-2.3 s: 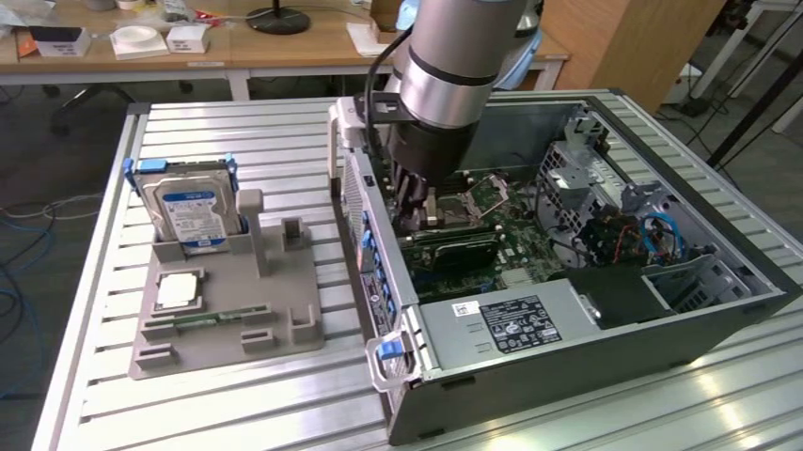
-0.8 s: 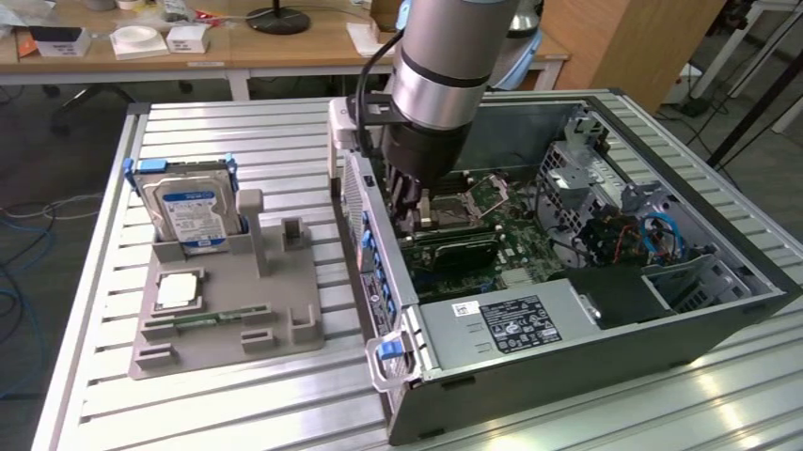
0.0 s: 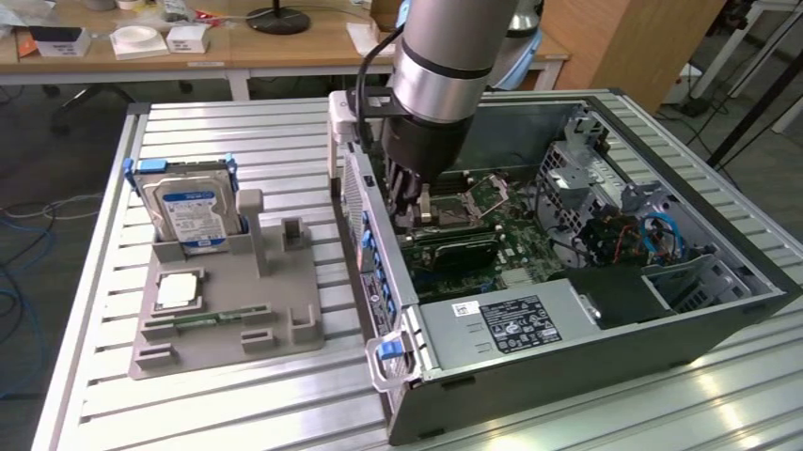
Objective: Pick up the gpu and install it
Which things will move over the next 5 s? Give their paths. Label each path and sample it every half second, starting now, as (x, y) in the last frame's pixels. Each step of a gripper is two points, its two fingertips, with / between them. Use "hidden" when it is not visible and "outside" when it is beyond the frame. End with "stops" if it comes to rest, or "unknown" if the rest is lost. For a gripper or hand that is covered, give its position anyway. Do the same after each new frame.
gripper: (395, 232)/(395, 232) (395, 231)/(395, 232) (394, 233)/(395, 233) (393, 235)/(393, 235) (393, 235)/(393, 236) (393, 236)/(393, 237) (397, 235)/(397, 236) (410, 232)/(410, 233) (423, 232)/(423, 232) (437, 233)/(437, 234) (449, 235)/(450, 235)

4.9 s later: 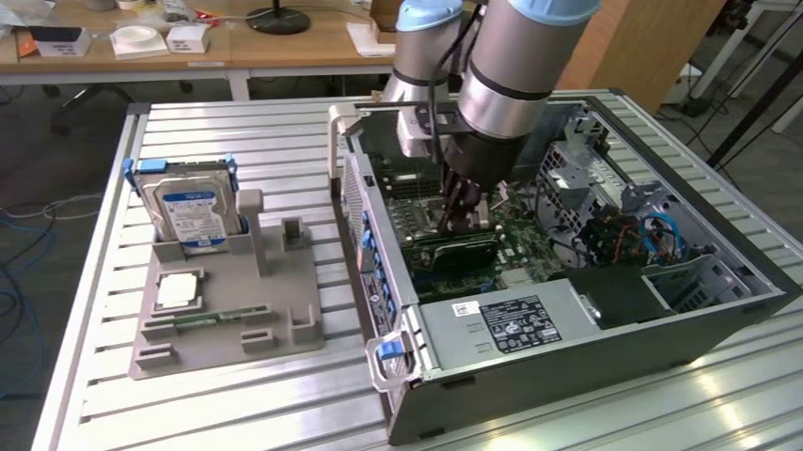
gripper: (447, 235)/(447, 235) (459, 236)/(459, 236) (464, 237)/(464, 238) (465, 239)/(465, 239) (464, 241)/(464, 242) stops

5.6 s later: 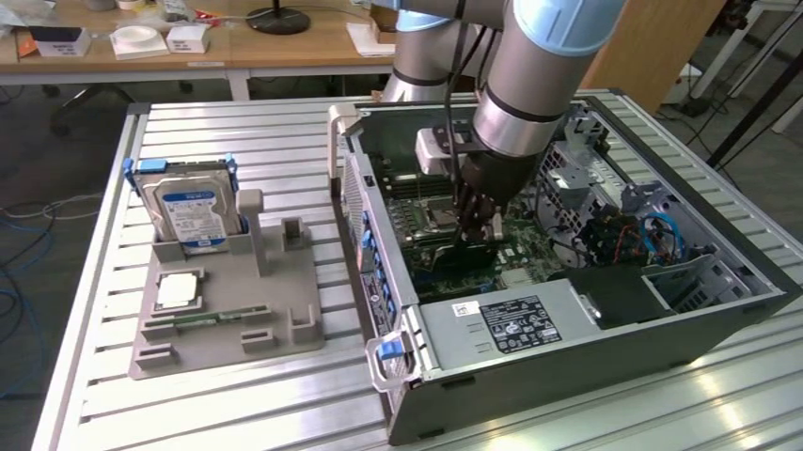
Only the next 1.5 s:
gripper: (460, 246)/(460, 246) (463, 235)/(463, 236) (467, 223)/(467, 223) (468, 220)/(468, 220)

